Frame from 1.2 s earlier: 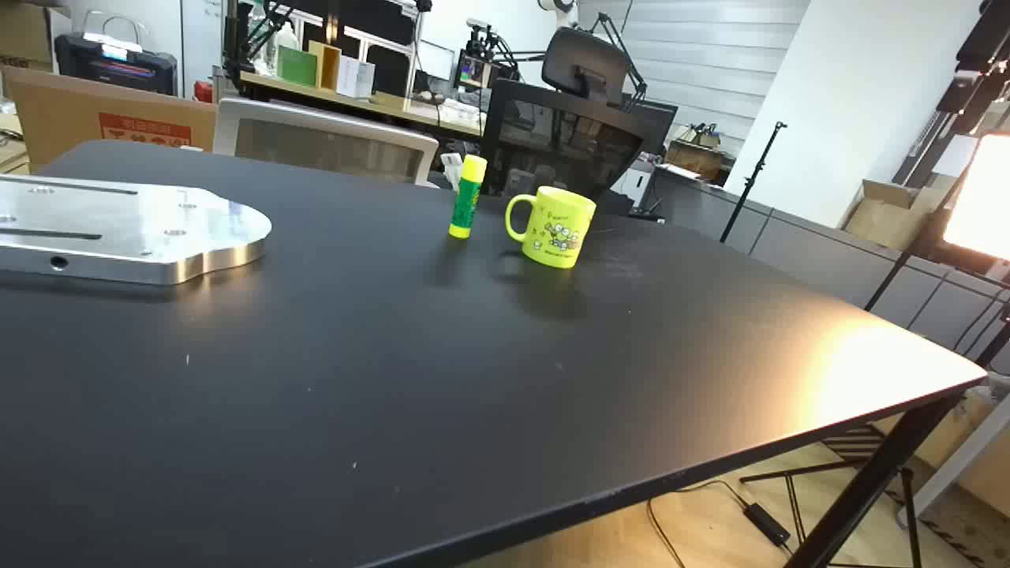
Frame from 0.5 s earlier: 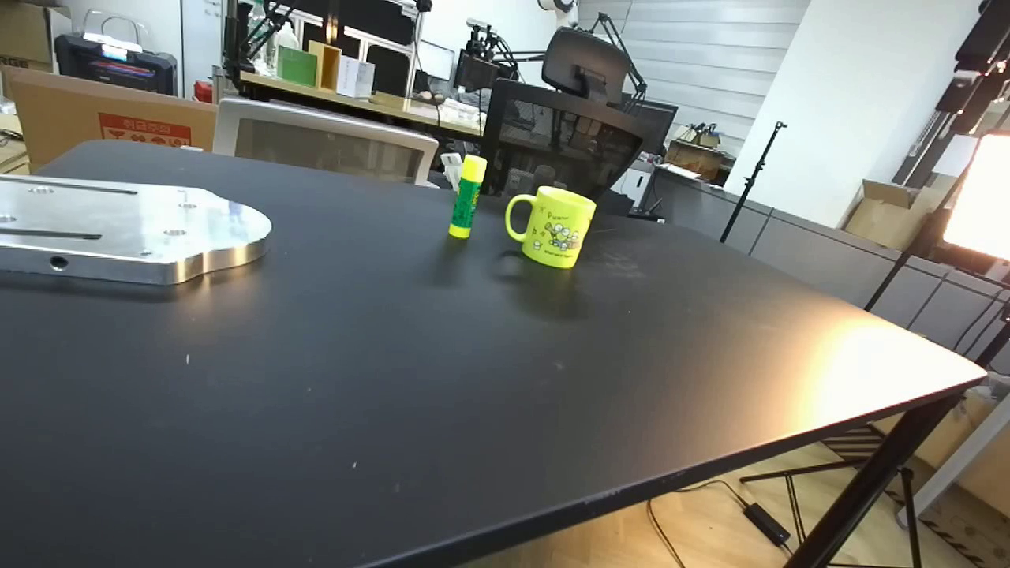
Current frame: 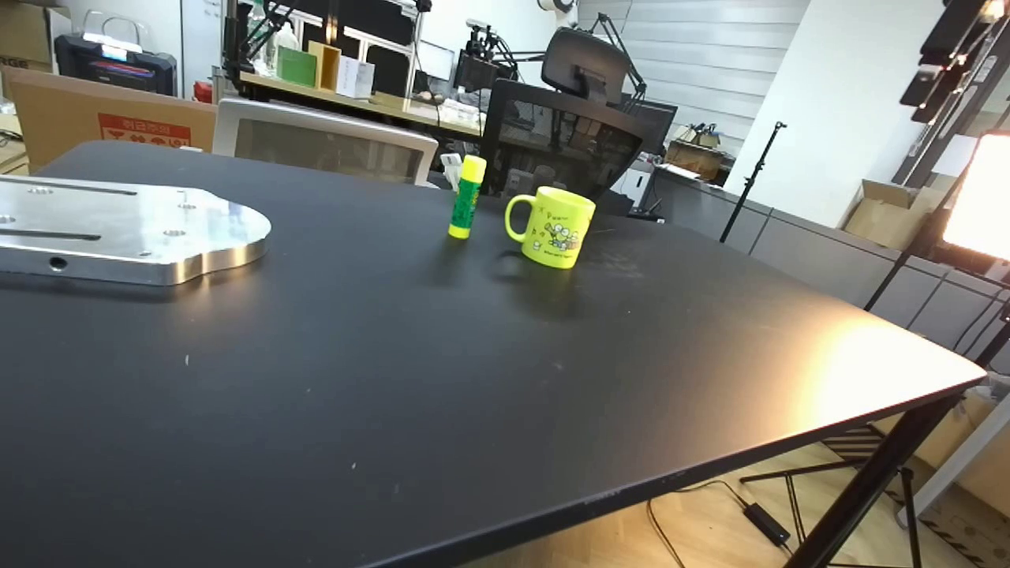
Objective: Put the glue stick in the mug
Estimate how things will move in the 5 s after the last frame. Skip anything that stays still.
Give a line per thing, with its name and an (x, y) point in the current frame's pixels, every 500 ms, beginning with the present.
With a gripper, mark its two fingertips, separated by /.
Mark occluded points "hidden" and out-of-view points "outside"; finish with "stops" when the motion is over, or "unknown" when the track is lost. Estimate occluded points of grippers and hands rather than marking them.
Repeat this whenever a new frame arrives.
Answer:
gripper: (919, 120)/(909, 106) (763, 102)/(754, 93) (624, 95)/(613, 91) (571, 99)/(559, 99) (570, 95)/(560, 95) (552, 105)/(544, 107) (509, 120)/(507, 126) (484, 136)/(487, 148) (472, 149)/(478, 163) (470, 168)/(476, 181) (468, 179)/(470, 184)

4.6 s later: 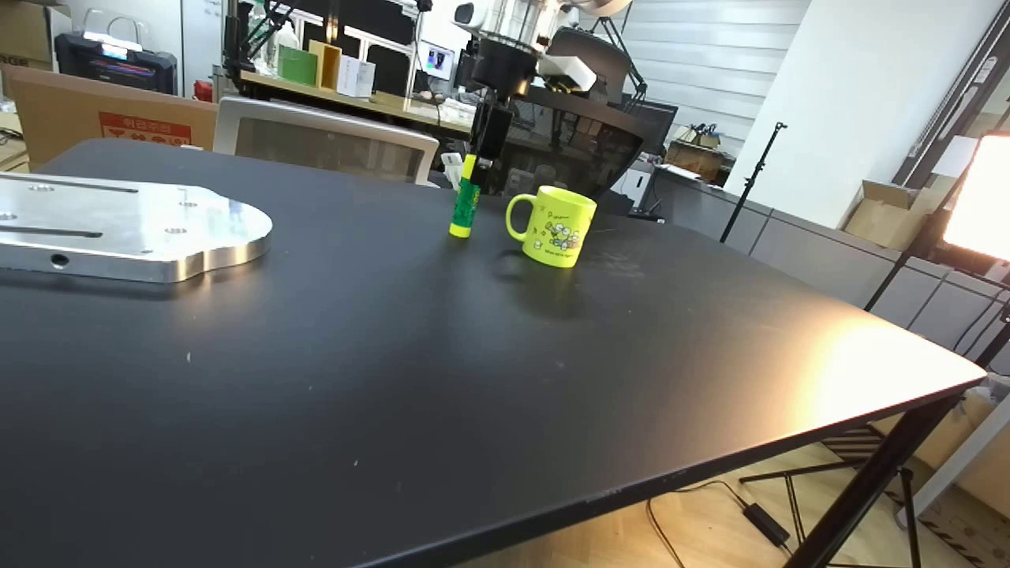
green and yellow glue stick: (467, 197) (467, 193) (477, 133) (489, 92) (514, 110) (548, 125) (582, 145) (615, 168) (648, 191) (649, 177) (632, 148)
gripper: (470, 174)/(476, 185) (468, 176)/(470, 181) (481, 114)/(482, 116) (490, 66)/(489, 65) (518, 96)/(514, 96) (551, 108)/(545, 107) (595, 123)/(588, 122) (647, 164)/(641, 164) (664, 179)/(659, 180) (661, 175)/(655, 175) (642, 125)/(637, 124)

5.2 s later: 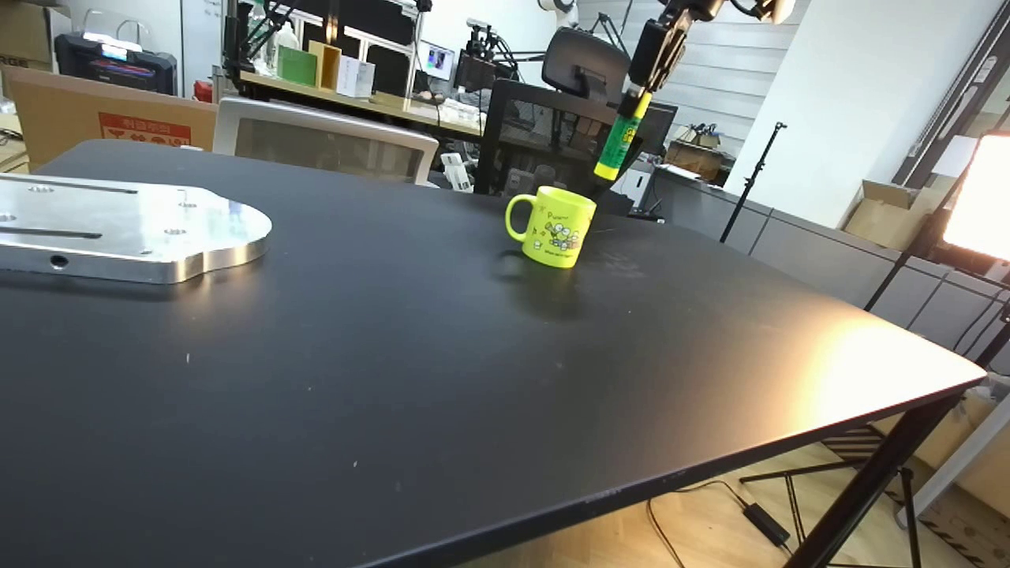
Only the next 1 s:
green and yellow glue stick: (622, 134) (583, 158) (563, 204)
gripper: (630, 116)/(624, 115) (589, 141)/(583, 142) (575, 168)/(568, 170)

